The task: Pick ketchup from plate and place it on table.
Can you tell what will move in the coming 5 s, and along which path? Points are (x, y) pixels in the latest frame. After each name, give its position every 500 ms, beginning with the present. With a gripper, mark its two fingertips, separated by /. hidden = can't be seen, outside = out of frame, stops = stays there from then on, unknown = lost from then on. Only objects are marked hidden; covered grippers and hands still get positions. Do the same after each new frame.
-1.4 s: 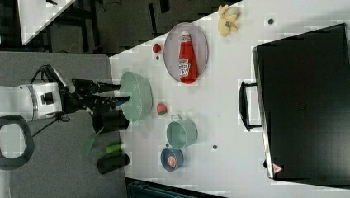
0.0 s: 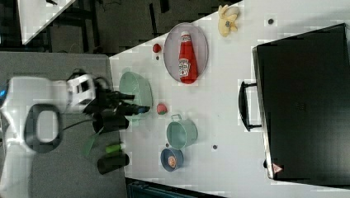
red ketchup bottle: (188, 60) (188, 60) (188, 60) (188, 60) (187, 59) (186, 58) (185, 57) (172, 66) (159, 77) (147, 88) (183, 101)
robot gripper: (135, 97)/(150, 108) (154, 90)/(165, 95) (171, 81)/(179, 82) (181, 73)/(190, 73) (187, 70)/(196, 69) (190, 69)/(197, 68) (194, 68)/(199, 67) (182, 80)/(189, 80) (169, 93)/(177, 94) (157, 106)/(167, 108) (189, 117)/(197, 119)

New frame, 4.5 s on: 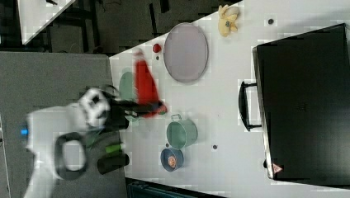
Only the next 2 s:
red ketchup bottle: (145, 87) (181, 101) (204, 109) stops
robot gripper: (156, 106)/(166, 108) (187, 116)/(196, 119) (201, 119)/(211, 124) (184, 109)/(200, 119) (149, 97)/(167, 112)

